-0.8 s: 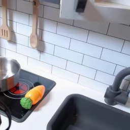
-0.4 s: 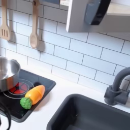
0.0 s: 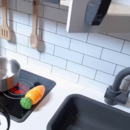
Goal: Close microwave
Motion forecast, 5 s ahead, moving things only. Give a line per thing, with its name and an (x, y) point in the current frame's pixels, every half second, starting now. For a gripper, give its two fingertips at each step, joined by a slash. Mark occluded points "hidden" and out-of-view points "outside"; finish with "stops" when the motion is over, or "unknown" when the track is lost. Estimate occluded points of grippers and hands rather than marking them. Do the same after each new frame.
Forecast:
grey microwave door with black handle: (99, 16) (99, 17) (100, 17) (100, 17) (100, 17) (100, 17) (99, 16) (98, 14) (97, 12) (96, 11) (95, 10)
black robot gripper: outside outside outside outside outside outside (51, 120)/(83, 129) (58, 108)/(89, 126) (57, 99)/(88, 114) (53, 92)/(84, 105) (48, 87)/(79, 98)

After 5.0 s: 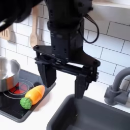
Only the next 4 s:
grey microwave door with black handle: (95, 10) (95, 9) (95, 8) (95, 7) (95, 7) (95, 6) (95, 5) (95, 4) (95, 4)
black robot gripper: (48, 87)/(79, 98) (50, 84)/(80, 93) (53, 79)/(81, 87) (54, 73)/(81, 79) (57, 69)/(83, 75) (59, 66)/(84, 71) (61, 63)/(86, 66) (64, 61)/(88, 64) (65, 60)/(89, 63)

